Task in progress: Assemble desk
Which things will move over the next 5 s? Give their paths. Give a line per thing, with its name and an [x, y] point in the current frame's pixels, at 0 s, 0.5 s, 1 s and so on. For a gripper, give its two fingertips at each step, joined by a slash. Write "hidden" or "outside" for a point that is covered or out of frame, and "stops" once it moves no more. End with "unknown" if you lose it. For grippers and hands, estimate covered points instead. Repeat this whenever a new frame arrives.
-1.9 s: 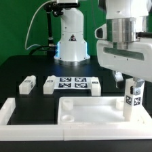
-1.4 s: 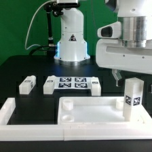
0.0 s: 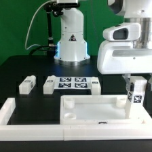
white square tabletop: [101, 111] [101, 111] [102, 113] [102, 113] [102, 113] [100, 113] [96, 111] [95, 110] [93, 109] stops
white tagged table leg: [136, 99] [136, 100] [136, 101] [136, 101] [136, 101] [133, 101] [128, 100] [126, 100] [123, 100] stops
gripper: [133, 91]/[146, 90] [130, 91]/[143, 92] [129, 90]/[137, 93] [128, 89]/[147, 94] [129, 90]/outside [115, 94]/[142, 92] [123, 93]/[135, 93] [121, 93]/[134, 94] [116, 92]/[128, 95] [110, 91]/[135, 96] [116, 75]/[142, 77]

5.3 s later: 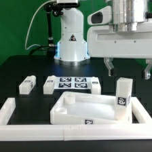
gripper: [115, 76]/[142, 78] [116, 73]/[143, 74] [112, 75]/[138, 75] [102, 78]/[125, 80] [94, 79]/[116, 81] [87, 80]/[108, 83] [90, 83]/[110, 85] [90, 83]/[109, 85] [87, 86]/[106, 88] [90, 86]/[103, 88] [92, 87]/[101, 87]

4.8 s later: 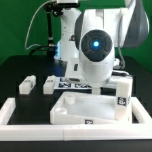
white tagged table leg: [96, 86] [96, 86] [86, 67] [85, 69] [83, 70] [81, 71] [73, 70] [68, 73] [64, 81] [61, 89] [60, 92]
gripper: [92, 87]/[101, 87] [92, 87]/[101, 87] [86, 65]/[95, 66] [82, 65]/[92, 65] [76, 57]/[87, 55] [73, 60]/[84, 59] [65, 50]/[76, 50] [62, 54]/[73, 54] [60, 65]/[71, 65] [56, 70]/[67, 71] [56, 74]/[67, 76]

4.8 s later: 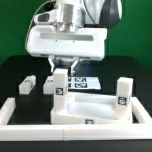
white square tabletop: [93, 109] [92, 109] [91, 109] [91, 109] [91, 109] [91, 109] [93, 109] [97, 109] [99, 109] [99, 110] [99, 111]
white tagged table leg: [124, 100] [123, 100] [122, 100] [122, 100] [122, 100] [122, 100] [124, 99] [129, 97] [131, 97] [132, 98] [132, 100]
white tagged table leg: [61, 91] [59, 92] [58, 92] [58, 92] [58, 92] [58, 92] [59, 93] [63, 93] [64, 94] [64, 95] [64, 96]
gripper: [56, 74]/[67, 75] [56, 74]/[66, 76] [49, 74]/[73, 77] [50, 75]/[74, 77] [48, 78]/[73, 79] [48, 79]/[73, 79] [48, 81]/[67, 82] [53, 82]/[63, 83] [63, 84]/[68, 86] [70, 85]/[70, 87] [70, 83]/[82, 88]

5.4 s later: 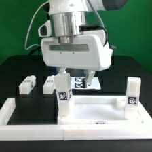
white square tabletop: [99, 111] [99, 111] [99, 111] [100, 111] [100, 110] [94, 110] [94, 110] [94, 110] [93, 110] [92, 109] [95, 110]
white tagged table leg: [132, 100] [132, 100] [133, 99] [134, 98] [133, 98] [125, 100] [125, 100] [125, 100] [125, 100] [123, 100] [127, 100]
white tagged table leg: [64, 96] [65, 96] [69, 97] [74, 96] [67, 95] [59, 92] [59, 92] [59, 92] [59, 92] [60, 92] [64, 95]
gripper: [67, 84]/[85, 87] [59, 84]/[78, 87] [59, 84]/[74, 86] [65, 85]/[66, 85] [74, 82]/[75, 82] [65, 79]/[82, 82] [59, 69]/[83, 72] [45, 75]/[67, 79] [48, 80]/[65, 83] [54, 81]/[61, 84] [59, 83]/[61, 87]

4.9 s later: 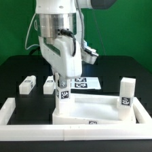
white square tabletop: [95, 110] [96, 110] [96, 110] [96, 110] [96, 110] [98, 111] [99, 111] stops
white tagged table leg: [127, 100] [130, 98] [131, 96] [131, 96] [131, 96] [132, 97] [133, 98] stops
white tagged table leg: [63, 94] [67, 97] [70, 98] [70, 98] [70, 98] [69, 98] [70, 99] [70, 99] [69, 99] [69, 99] [71, 100]
gripper: [58, 82]/[61, 86] [68, 86]/[64, 88] [69, 85]/[68, 91] [68, 85]/[80, 91] [63, 88]/[85, 91] [70, 88]/[77, 91] [81, 90]/[81, 94] [83, 90]/[81, 98] [68, 87]/[83, 95] [60, 89]/[83, 93] [65, 90]/[78, 93]

